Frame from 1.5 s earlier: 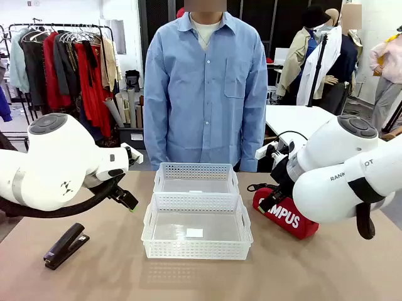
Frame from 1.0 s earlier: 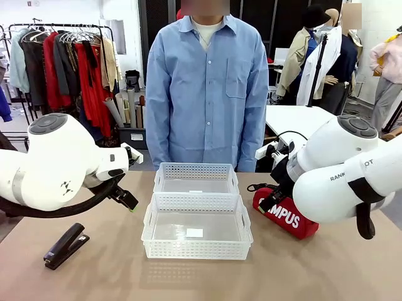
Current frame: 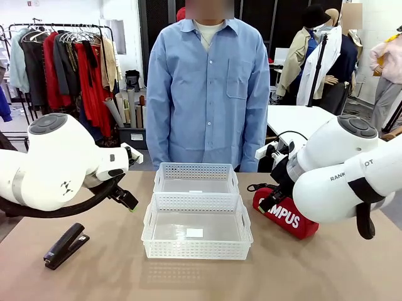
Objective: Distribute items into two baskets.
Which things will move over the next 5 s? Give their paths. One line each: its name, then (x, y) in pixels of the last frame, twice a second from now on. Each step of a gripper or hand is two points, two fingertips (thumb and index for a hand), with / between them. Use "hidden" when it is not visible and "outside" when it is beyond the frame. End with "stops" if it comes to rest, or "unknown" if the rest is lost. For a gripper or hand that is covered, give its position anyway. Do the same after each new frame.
hand on the right: outside outside outside outside outside outside outside outside (258, 150)/(276, 161) (254, 154)/(274, 167) (250, 154)/(271, 166)
robot's left gripper: (134, 208)/(114, 196) (129, 197)/(108, 185) (110, 171)/(89, 163) (64, 159)/(47, 154) (37, 153)/(23, 148) (32, 151)/(20, 146) (34, 148)/(24, 144) (32, 148)/(22, 144) stops
robot's right gripper: (281, 196)/(261, 210) (284, 193)/(265, 206) (302, 178)/(286, 187) (327, 165)/(315, 167) (354, 160)/(346, 159) (367, 159)/(363, 156) (373, 157)/(372, 153) (378, 158)/(378, 155) stops

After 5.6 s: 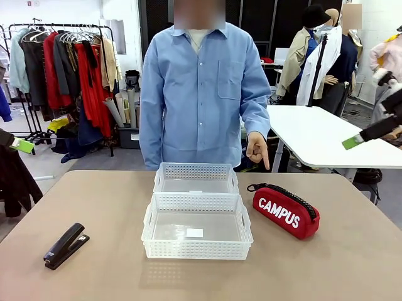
hand on the right: (249, 156)/(268, 169) (251, 155)/(269, 169) (250, 154)/(269, 169) (248, 154)/(267, 168) (248, 154)/(266, 169) (246, 156)/(264, 170) (246, 156)/(264, 170) (246, 157)/(263, 171) (246, 157)/(263, 171) (240, 163)/(251, 173) (234, 169)/(240, 175)
robot's right gripper: (346, 147)/(343, 147) (320, 154)/(311, 156) (312, 164)/(298, 170) (308, 170)/(295, 179) (302, 181)/(289, 189) (298, 191)/(285, 199) (295, 197)/(282, 205) (295, 198)/(282, 206) (295, 200)/(283, 208) (291, 207)/(284, 211) (287, 209)/(286, 210)

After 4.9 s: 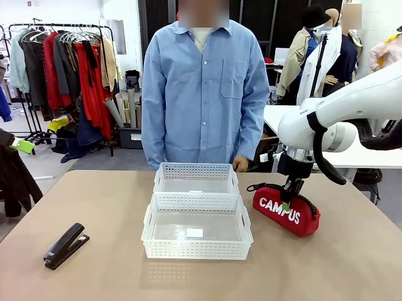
red CAMPUS pencil case: (286, 209) (286, 209) (288, 208) (307, 179) (332, 159) (340, 153) (340, 154) (340, 154) (340, 154) (340, 154) (332, 161)
hand on the left: outside outside outside outside outside outside outside (207, 131)/(208, 139) (208, 126)/(210, 124) (205, 132)/(193, 142) (205, 133)/(194, 143)
robot's right gripper: (287, 209)/(285, 211) (287, 209)/(286, 210) (288, 208)/(287, 209) (305, 182)/(304, 183) (331, 160)/(331, 160) (341, 154)/(341, 155) stops

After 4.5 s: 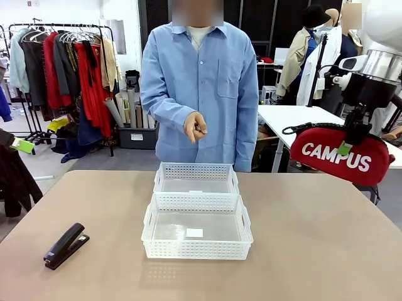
red CAMPUS pencil case: (340, 154) (332, 161) (325, 168) (317, 175) (305, 178) (293, 184) (282, 192) (269, 203) (342, 185) (347, 191) (347, 190)
hand on the left: (205, 132)/(193, 142) (205, 133)/(194, 143) (205, 134)/(194, 144) (205, 134)/(194, 144) (207, 134)/(197, 144) (208, 135)/(198, 144) (224, 109)/(213, 97) (231, 85)/(214, 55) (221, 90)/(205, 61) (220, 90)/(205, 65) (224, 94)/(211, 71)
robot's right gripper: (341, 154)/(341, 155) (341, 154)/(341, 155) (332, 163)/(332, 164) (316, 176)/(317, 177) (306, 179)/(307, 181) (293, 184)/(294, 186) (283, 195)/(284, 196) (271, 204)/(272, 206) (336, 186)/(337, 188) (348, 191)/(349, 192) (348, 189)/(349, 191)

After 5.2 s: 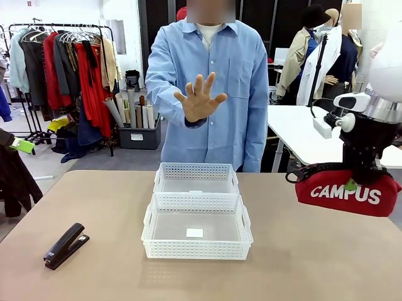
red CAMPUS pencil case: (347, 189) (347, 189) (347, 189) (347, 189) (347, 189) (347, 189) (347, 189) (344, 188) (326, 181) (292, 171) (258, 162)
hand on the left: (225, 96)/(213, 73) (218, 99)/(210, 80) (209, 120)/(200, 118) (202, 139)/(190, 154) (200, 139)/(187, 155) (198, 138)/(187, 154) (200, 137)/(189, 153) (203, 137)/(191, 153) stops
robot's right gripper: (348, 190)/(349, 191) (348, 190)/(349, 191) (348, 190)/(349, 191) (348, 190)/(349, 191) (348, 190)/(349, 191) (348, 190)/(349, 191) (348, 190)/(349, 191) (347, 190)/(348, 191) (320, 178)/(321, 180) (285, 168)/(286, 169) (258, 162)/(259, 163)

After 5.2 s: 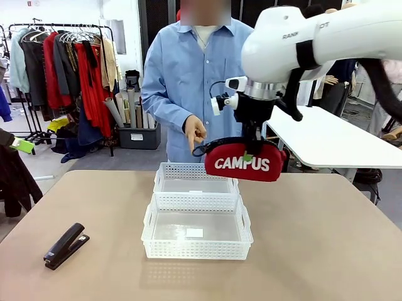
red CAMPUS pencil case: (244, 159) (228, 158) (212, 156) (204, 159) (200, 166) (199, 172) (200, 177) (203, 184) stops
hand on the left: (204, 138)/(192, 154) (205, 138)/(193, 154) (206, 138)/(194, 154) (206, 139)/(195, 155) (207, 140)/(196, 156) (207, 140)/(196, 156) outside outside (185, 166)/(182, 175) outside outside
robot's right gripper: (247, 160)/(248, 162) (223, 159)/(223, 160) (211, 155)/(211, 156) (206, 158)/(206, 159) (201, 165)/(201, 166) (202, 172)/(202, 173) (203, 179)/(203, 180) (203, 180)/(204, 184) (203, 175)/(205, 185) (204, 159)/(208, 172) (207, 157)/(211, 170)

